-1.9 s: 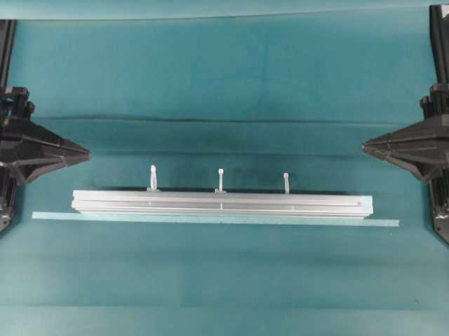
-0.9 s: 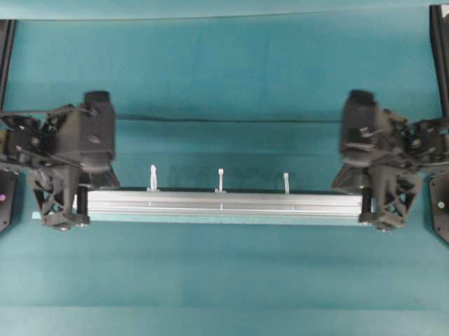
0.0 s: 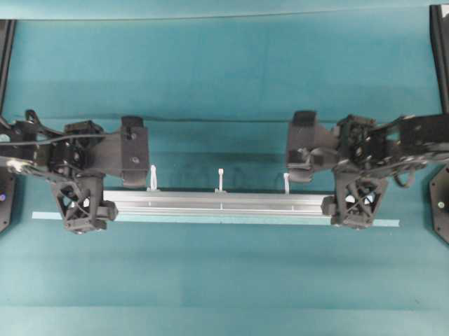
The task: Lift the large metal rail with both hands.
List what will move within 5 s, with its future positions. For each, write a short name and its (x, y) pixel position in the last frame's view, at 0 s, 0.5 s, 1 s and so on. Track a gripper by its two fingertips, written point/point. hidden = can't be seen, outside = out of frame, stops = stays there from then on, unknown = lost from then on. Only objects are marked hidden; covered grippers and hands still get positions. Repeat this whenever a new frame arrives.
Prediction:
large aluminium rail: (222, 204) (222, 204) (222, 204) (222, 204) (222, 204) (222, 204) (222, 204) (218, 199) (217, 192) (220, 178) (222, 162)
left gripper: (116, 184)/(116, 197) (116, 179)/(116, 215) (123, 179)/(123, 219) (126, 183)/(125, 222) (127, 186)/(126, 220) (127, 189)/(126, 217) (128, 192)/(127, 214) (114, 186)/(113, 210) (103, 178)/(102, 204) (91, 162)/(90, 192) (77, 142)/(76, 177)
right gripper: (327, 183)/(327, 195) (321, 177)/(321, 213) (321, 182)/(320, 222) (319, 186)/(318, 225) (319, 189)/(318, 223) (319, 192)/(319, 220) (320, 195)/(319, 216) (327, 188)/(326, 211) (332, 180)/(331, 208) (351, 165)/(350, 197) (373, 147)/(372, 184)

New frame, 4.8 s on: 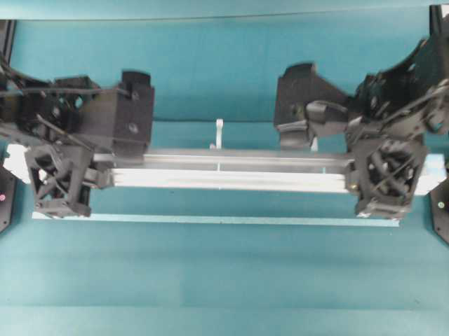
large aluminium rail: (222, 170) (222, 149) (228, 137) (229, 152) (229, 167) (230, 182) (228, 188) (225, 193) (223, 199) (222, 204) (222, 205)
left gripper: (83, 152)/(82, 185) (67, 128)/(66, 166) (67, 114)/(66, 155) (86, 132)/(84, 168) (104, 150)/(103, 180) (122, 167)/(121, 192) (126, 174)/(126, 198) (131, 181)/(130, 204) (134, 188)/(133, 210) (133, 193)/(132, 214) (132, 193)/(132, 214)
right gripper: (362, 156)/(361, 191) (388, 133)/(388, 174) (400, 120)/(399, 165) (381, 138)/(380, 176) (362, 155)/(361, 187) (343, 172)/(342, 198) (334, 178)/(333, 203) (324, 184)/(323, 207) (316, 190)/(315, 212) (315, 194)/(314, 215) (315, 196)/(314, 217)

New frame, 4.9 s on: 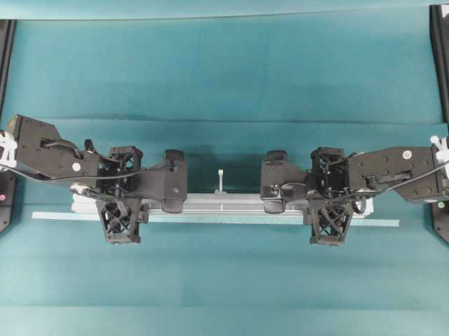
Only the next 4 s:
left gripper: (133, 193)/(132, 214) (131, 193)/(131, 214) (132, 181)/(131, 218) (130, 176)/(130, 218) (133, 166)/(132, 209) (127, 149)/(126, 194) (105, 125)/(102, 174) (70, 109)/(67, 162) (63, 106)/(59, 160)
right gripper: (315, 196)/(314, 217) (314, 196)/(313, 217) (311, 186)/(309, 225) (314, 173)/(312, 220) (314, 162)/(312, 206) (329, 145)/(326, 190) (365, 124)/(367, 173) (397, 113)/(401, 163) (405, 112)/(410, 163)

